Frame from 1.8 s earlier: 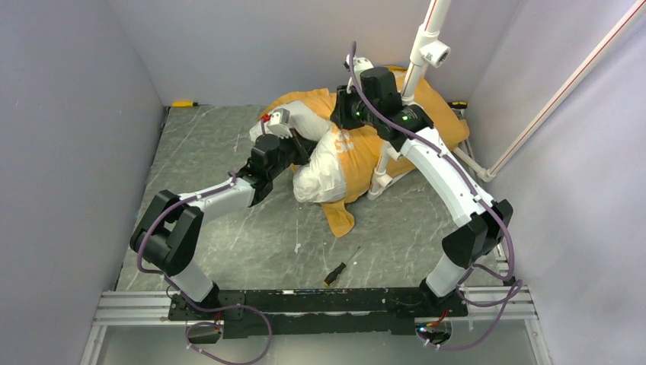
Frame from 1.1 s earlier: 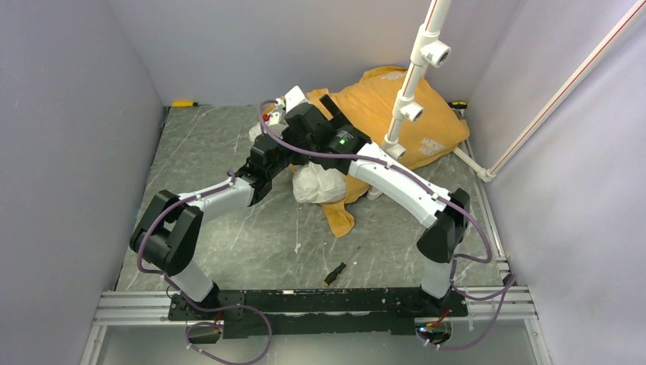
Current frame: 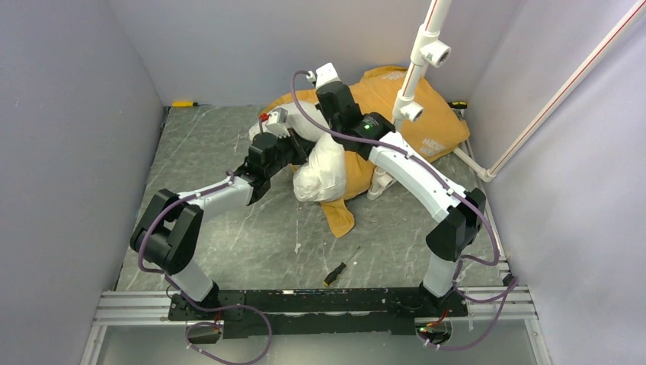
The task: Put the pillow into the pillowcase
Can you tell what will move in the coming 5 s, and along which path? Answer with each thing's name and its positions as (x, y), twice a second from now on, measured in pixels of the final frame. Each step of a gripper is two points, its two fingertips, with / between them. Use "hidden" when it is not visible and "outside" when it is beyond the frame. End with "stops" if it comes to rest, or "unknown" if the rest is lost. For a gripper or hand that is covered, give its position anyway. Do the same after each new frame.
white pillow: (348, 141) (345, 137) (351, 129) (356, 134) (358, 136) (359, 136) (358, 135) (342, 129) stops
robot's left gripper: (319, 145)/(319, 145) (317, 135)/(318, 135) (320, 118)/(320, 118) (312, 140)/(312, 140) (313, 144)/(314, 144) (313, 145)/(315, 142) (304, 146)/(311, 138) (242, 146)/(259, 131) (302, 207)/(312, 187) (327, 194)/(327, 193) (304, 175)/(304, 175)
robot's right gripper: (345, 113)/(345, 113) (309, 115)/(309, 115) (290, 97)/(290, 97) (297, 124)/(297, 124) (289, 164)/(301, 157) (301, 173)/(324, 153) (318, 161)/(318, 161) (327, 139)/(328, 139) (325, 130)/(325, 130) stops

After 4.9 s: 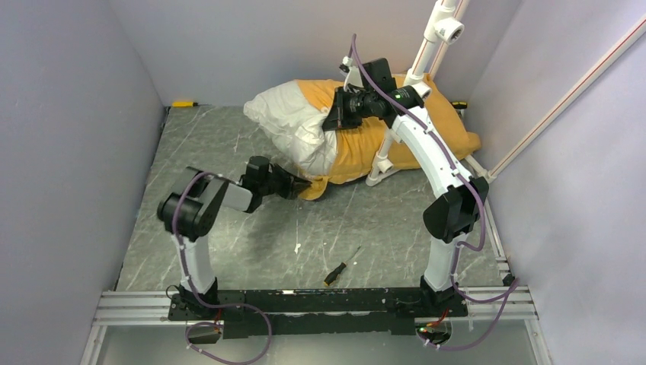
robot's left gripper: (311, 183)/(311, 183) (275, 166)/(275, 166) (262, 206)/(265, 204) (277, 195)/(291, 188) (288, 184)/(300, 177) (290, 191)/(290, 191) (274, 198)/(278, 196) (290, 174)/(293, 172) (296, 184)/(299, 181) (299, 179)/(305, 174) (292, 179)/(292, 179)
robot's right gripper: (325, 128)/(325, 128) (324, 127)/(325, 127) (324, 139)/(324, 139) (324, 142)/(324, 142) (323, 140)/(323, 140) (323, 141)/(324, 141) (317, 151)/(318, 151) (319, 144)/(320, 144) (325, 129)/(326, 129) stops

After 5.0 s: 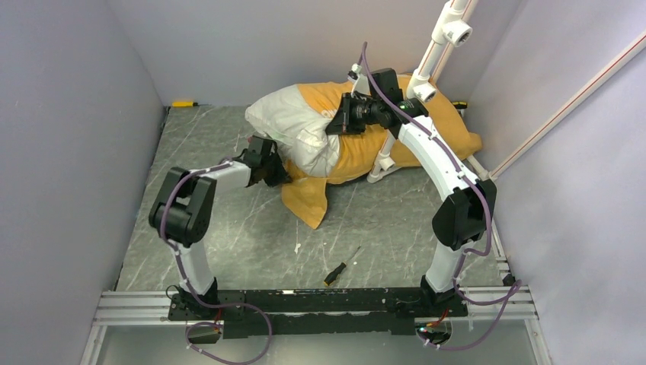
white pillow: (342, 128) (341, 129) (340, 130) (338, 130) (328, 138) (321, 147) (319, 141) (315, 142) (304, 134) (291, 122) (279, 110)
orange and blue pillowcase: (376, 132) (376, 133) (375, 133) (374, 133) (365, 138) (357, 143) (355, 142) (349, 146) (333, 144) (315, 140) (296, 136)
robot's left gripper: (291, 179)/(291, 179) (270, 183)/(276, 178) (293, 196)/(301, 184) (286, 176)/(286, 176) (272, 182)/(272, 182) (263, 186)/(263, 186) (264, 177)/(264, 177) (260, 180)/(260, 180) (251, 175)/(251, 175) (226, 141)/(226, 141) (201, 105)/(201, 105)
robot's right gripper: (328, 131)/(328, 131) (327, 135)/(327, 135) (327, 134)/(327, 134) (316, 135)/(331, 134) (268, 123)/(282, 114) (263, 142)/(265, 142) (296, 138)/(300, 136) (314, 139)/(317, 139) (315, 144)/(315, 144) (312, 138)/(313, 138) (310, 135)/(310, 135)

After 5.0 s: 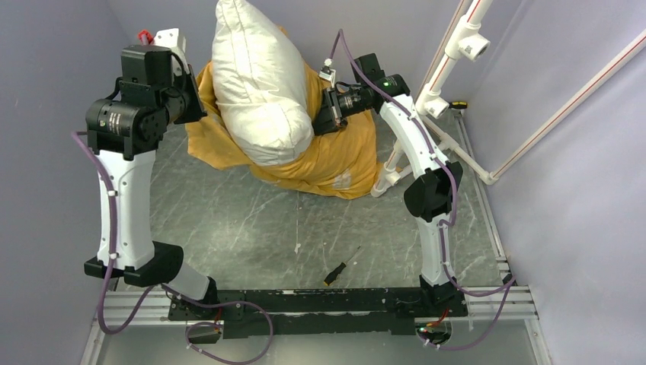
white pillow: (278, 109) (275, 107) (273, 106) (264, 106) (256, 106) (249, 107) (244, 110) (244, 109) (242, 106) (237, 102) (240, 122)
orange and blue pillowcase: (295, 135) (289, 134) (283, 133) (280, 133) (277, 134) (274, 135) (271, 136) (271, 135) (261, 135) (243, 138) (223, 146)
robot's left gripper: (200, 104)/(200, 104) (194, 86)/(194, 86) (217, 67)/(217, 67) (236, 67)/(236, 67) (202, 84)/(202, 84) (183, 84)/(183, 84) (179, 96)/(179, 96) (186, 93)/(186, 93) (194, 84)/(194, 84) (211, 33)/(211, 33) (231, 16)/(231, 16)
robot's right gripper: (310, 135)/(310, 135) (307, 140)/(307, 140) (297, 150)/(297, 150) (296, 158)/(299, 158) (288, 145)/(303, 142) (277, 106)/(296, 105) (256, 97)/(274, 97) (246, 69)/(265, 66) (226, 79)/(240, 78) (236, 60)/(236, 60) (239, 94)/(241, 94)

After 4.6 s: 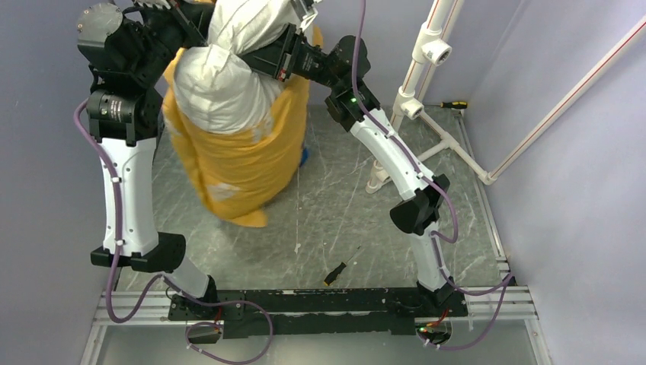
white pillow: (235, 101) (242, 131) (248, 145) (232, 151) (224, 160) (223, 162) (222, 163) (222, 164) (220, 164) (216, 162) (214, 161)
orange and blue pillowcase: (238, 138) (217, 149) (212, 157) (193, 159) stops
robot's left gripper: (215, 3)/(215, 3) (243, 66)/(243, 66) (249, 94)/(249, 94) (286, 115)/(286, 115) (297, 122)/(324, 132) (277, 118)/(309, 125) (282, 134)/(282, 134) (272, 126)/(272, 126) (299, 122)/(299, 122) (337, 111)/(337, 111) (371, 117)/(389, 129)
robot's right gripper: (234, 60)/(234, 60) (262, 119)/(274, 125) (285, 146)/(302, 160) (268, 150)/(268, 151) (268, 164)/(269, 164) (271, 170)/(272, 170) (274, 172)/(274, 172) (273, 169)/(273, 169) (268, 156)/(268, 156) (266, 151)/(266, 151) (256, 154)/(256, 154)

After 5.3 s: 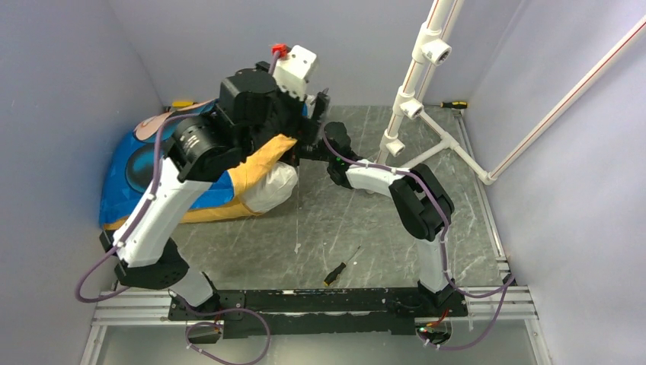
white pillow: (214, 161) (214, 161) (214, 161) (220, 158) (225, 176) (218, 188) (215, 195) (216, 194) (224, 180) (239, 147) (254, 133)
orange and blue pillowcase: (190, 163) (190, 161) (190, 161) (192, 163) (204, 181) (200, 193) (196, 199) (197, 196) (208, 179) (236, 137) (254, 119)
robot's left gripper: (291, 97)/(326, 117) (265, 134)/(292, 159) (274, 133)/(274, 133) (302, 121)/(302, 121) (355, 120)/(355, 120) (346, 121)/(376, 139) (237, 88)/(274, 87) (277, 110)/(281, 110) (294, 87)/(294, 87) (324, 65)/(324, 65) (341, 73)/(341, 73)
robot's right gripper: (259, 158)/(259, 159) (260, 159)/(260, 160) (261, 160)/(261, 160) (261, 149)/(261, 149) (262, 151)/(262, 151) (259, 172)/(259, 172) (261, 176)/(261, 177) (262, 179)/(262, 179) (273, 165)/(273, 165) (272, 141)/(272, 141) (267, 134)/(267, 134)

